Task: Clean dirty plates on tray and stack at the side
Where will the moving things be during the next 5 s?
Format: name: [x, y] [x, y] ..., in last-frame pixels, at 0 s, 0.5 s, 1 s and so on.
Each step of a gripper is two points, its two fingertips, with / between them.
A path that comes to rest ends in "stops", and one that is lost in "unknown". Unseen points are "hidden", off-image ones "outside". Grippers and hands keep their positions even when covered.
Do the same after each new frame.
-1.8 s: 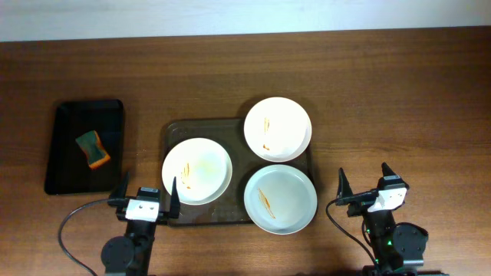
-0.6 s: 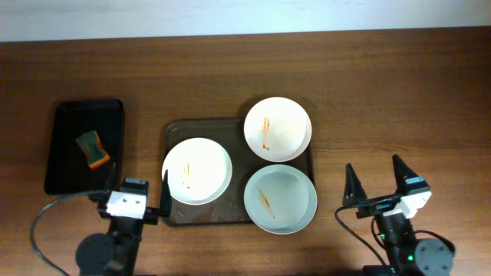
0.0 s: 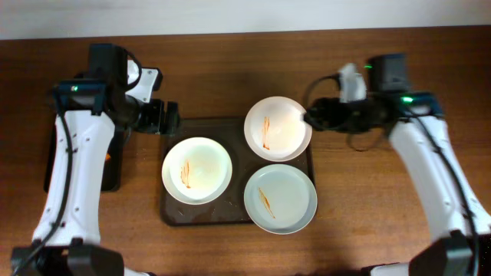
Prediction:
cream plate: [197, 171] [197, 171] [196, 169] [196, 169] [195, 168] [195, 167] [200, 163] [207, 158] stops
green and orange sponge: [93, 150] [93, 150] [87, 150] [85, 151] [85, 152] [96, 152] [144, 161] [200, 173] [207, 166] [202, 170] [171, 137]
robot's left gripper: [141, 120]/[179, 123] [85, 131]/[124, 122] [86, 149]/[115, 139] [75, 145]/[97, 133] [74, 153]/[91, 142] [97, 151]/[97, 151] [150, 124]/[150, 124] [208, 172]/[208, 172] [213, 170]/[213, 170] [187, 168]/[187, 168] [177, 133]/[177, 133]
robot's right gripper: [299, 118]/[323, 120] [226, 164]/[231, 163] [228, 164]/[228, 164] [228, 164]/[228, 164] [227, 163]/[227, 163] [227, 163]/[227, 163] [241, 157]/[241, 157] stops

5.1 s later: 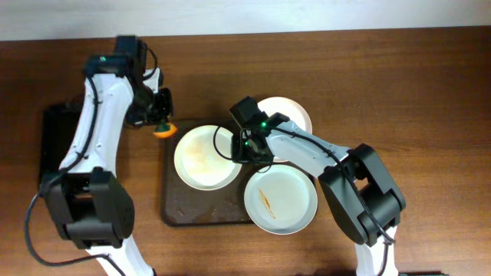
cream plate: [208, 157] [219, 159] [246, 142] [347, 144] [359, 156] stops
pale blue plate: [281, 199] [281, 199] [281, 199] [281, 199] [281, 199] [278, 199] [247, 183] [219, 178] [210, 177] [203, 171] [204, 168]
green and orange sponge: [164, 129] [154, 125] [154, 124] [154, 123] [156, 123] [165, 133] [168, 132] [169, 131] [169, 127] [170, 133] [197, 164]
robot's left gripper: [168, 121]/[168, 121] [157, 116]/[157, 116] [157, 116]/[157, 116] [157, 114]/[157, 114] [158, 114]/[158, 114] [171, 127]/[171, 127] [172, 124]/[172, 124] [172, 122]/[172, 122] [172, 118]/[172, 118] [173, 124]/[173, 124] [202, 160]/[202, 160]
robot's right gripper: [240, 158]/[241, 158] [246, 152]/[247, 152] [243, 153]/[243, 153] [381, 157]/[381, 157] [366, 159]/[379, 167] [306, 195]/[317, 196] [296, 191]/[297, 191] [247, 177]/[257, 180] [243, 172]/[244, 171] [237, 172]/[237, 172] [238, 171]/[238, 171]

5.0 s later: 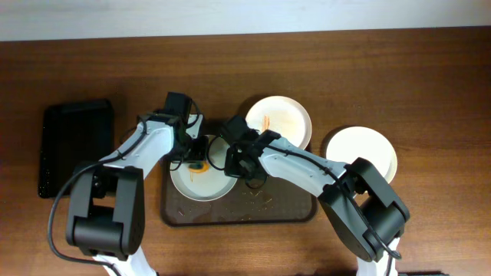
pale blue plate: [204, 168] [203, 164] [203, 161] [203, 161] [203, 161] [203, 162] [211, 162] [240, 152] [243, 143] [302, 138] [369, 150]
green and orange sponge: [197, 164] [199, 170] [200, 166] [202, 158] [203, 170] [179, 161] [164, 119] stops
robot's left gripper: [202, 160]/[202, 160] [179, 153]/[179, 153] [182, 161]/[182, 161] [193, 150]/[193, 150] [211, 157]/[211, 157] [199, 171]/[199, 171] [167, 109]/[167, 109] stops
robot's right gripper: [238, 171]/[238, 171] [235, 170]/[235, 170] [236, 170]/[236, 170] [236, 170]/[237, 170] [236, 170]/[237, 170] [236, 170]/[237, 170] [234, 164]/[235, 164] [300, 144]/[301, 144] [276, 148]/[276, 147] [291, 153]/[291, 153] [402, 167]/[402, 168]

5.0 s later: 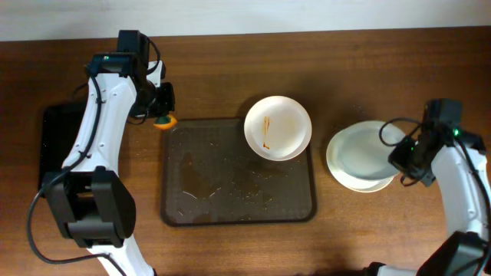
pale blue plate: [369, 150] [361, 159] stops
pinkish white plate: [278, 128] [278, 128] [275, 129] [254, 143] [233, 158] [223, 162] [222, 161] stops
green and orange sponge: [165, 121] [165, 121] [165, 123] [165, 123] [165, 123] [173, 129] [186, 139] [200, 149] [200, 155] [199, 160] [217, 161]
robot's left gripper: [167, 112]/[167, 112] [167, 112]/[167, 112] [167, 113]/[167, 113] [167, 113]/[167, 113] [167, 113]/[167, 113] [167, 113]/[167, 113] [170, 116]/[170, 116] [205, 143]/[205, 143] [213, 179]/[213, 179] [204, 169]/[204, 169] [210, 152]/[210, 152]
robot's right gripper: [402, 167]/[402, 168] [350, 129]/[367, 136] [300, 143]/[306, 145] [300, 153]/[300, 153] [248, 157]/[262, 160] [253, 150]/[253, 150] [246, 160]/[260, 163] [254, 162]/[254, 162] stops

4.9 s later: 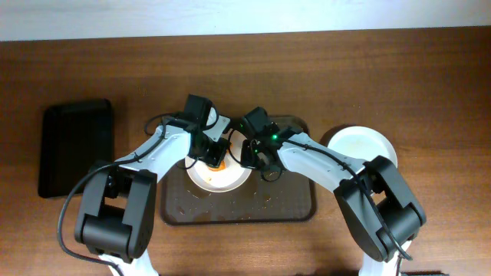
pinkish white plate: [219, 159] [220, 157] [221, 155] [221, 153] [221, 152] [230, 152] [264, 158] [277, 157] [361, 159] stops
green and orange sponge: [218, 159] [216, 166] [214, 172] [205, 151] [195, 124] [187, 103] [185, 106] [184, 107] [174, 114] [129, 139] [110, 154]
small black tray: [77, 148] [77, 148] [77, 148] [77, 148] [77, 148] [77, 148] [77, 148] [77, 148] [77, 148] [78, 147] [90, 145]
robot's left gripper: [222, 157]/[222, 157] [220, 178]/[220, 178] [205, 167]/[205, 167] [220, 126]/[220, 126] [224, 151]/[224, 151] [188, 105]/[188, 105] [187, 108]/[187, 108] [186, 109]/[186, 109] [182, 109]/[182, 109] [90, 146]/[93, 145] [92, 135]/[126, 130]
robot's right gripper: [252, 161]/[253, 161] [253, 159]/[253, 159] [253, 159]/[254, 159] [254, 159]/[254, 159] [254, 158]/[254, 159] [252, 158]/[252, 158] [294, 150]/[294, 150] [317, 141]/[317, 141] [379, 172]/[393, 186] [322, 150]/[344, 156] [323, 151]/[345, 156]

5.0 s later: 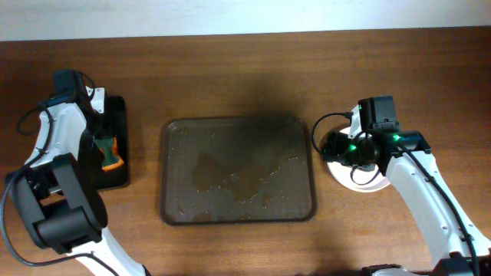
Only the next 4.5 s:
green and orange sponge: [110, 154] [110, 155] [112, 169] [109, 167] stops
small black tray: [90, 145] [91, 144] [92, 156] stops
robot's left gripper: [92, 135]/[126, 130] [127, 134]/[131, 133] [134, 154]/[134, 154] [130, 159]/[130, 159] [85, 116]/[126, 115] [84, 112]/[126, 111] [84, 112]/[126, 111] [84, 112]/[126, 111] [80, 92]/[129, 98] [123, 157]/[168, 164]
robot's right gripper: [323, 151]/[345, 156] [323, 152]/[346, 157] [324, 153]/[346, 159] [324, 153]/[346, 159] [334, 114]/[360, 119] [377, 137]/[428, 141] [354, 157]/[396, 153] [341, 168]/[379, 166] stops

